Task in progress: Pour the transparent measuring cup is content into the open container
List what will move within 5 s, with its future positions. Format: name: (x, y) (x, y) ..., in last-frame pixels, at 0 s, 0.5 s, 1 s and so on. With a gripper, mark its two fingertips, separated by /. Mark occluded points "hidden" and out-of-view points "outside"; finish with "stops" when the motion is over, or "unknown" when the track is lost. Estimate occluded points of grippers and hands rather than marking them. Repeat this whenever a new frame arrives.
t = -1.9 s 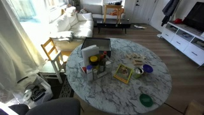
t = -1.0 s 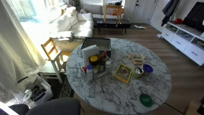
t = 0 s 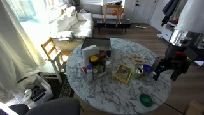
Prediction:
gripper: (172, 80)/(155, 79) (166, 80)/(149, 76) (159, 80)/(145, 76) (159, 80)/(144, 75) (160, 84)/(147, 78) (159, 87)/(147, 82) (157, 87)/(147, 82) (152, 88)/(145, 83) (148, 88)/(142, 83) (147, 87)/(142, 83) (146, 88)/(143, 85)

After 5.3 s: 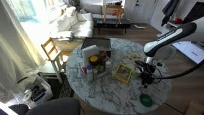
transparent measuring cup: (138, 84) (138, 84) (137, 84) (137, 84) (138, 80) (139, 71) (139, 68) (138, 67) (139, 66) (139, 64) (140, 66)
gripper: (146, 88)/(143, 85) (145, 88)/(143, 86) (144, 87)/(143, 86) (144, 87)/(143, 87) (144, 85)/(144, 84) (147, 72)/(146, 72) (145, 70)/(145, 70) (144, 68)/(144, 68) (144, 67)/(144, 67) stops

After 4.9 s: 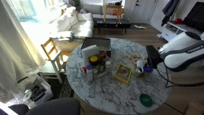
transparent measuring cup: (140, 64) (143, 72) (148, 83) (146, 85) (144, 88) (142, 89) (141, 91) (138, 92) (135, 91) (134, 89) (134, 88)
gripper: (145, 66)/(145, 66) (149, 75)/(149, 74) (155, 85)/(155, 84) (156, 89)/(156, 89) (153, 93)/(152, 93) (151, 93)/(151, 93) (151, 96)/(151, 96) (146, 97)/(145, 97) (142, 96)/(142, 96) (141, 95)/(141, 95) (141, 93)/(140, 94)

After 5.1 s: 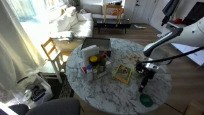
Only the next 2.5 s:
gripper: (141, 92)/(140, 93) (141, 83)/(140, 84) (144, 75)/(141, 74) (148, 71)/(142, 67) (154, 71)/(145, 64) (161, 73)/(148, 64)

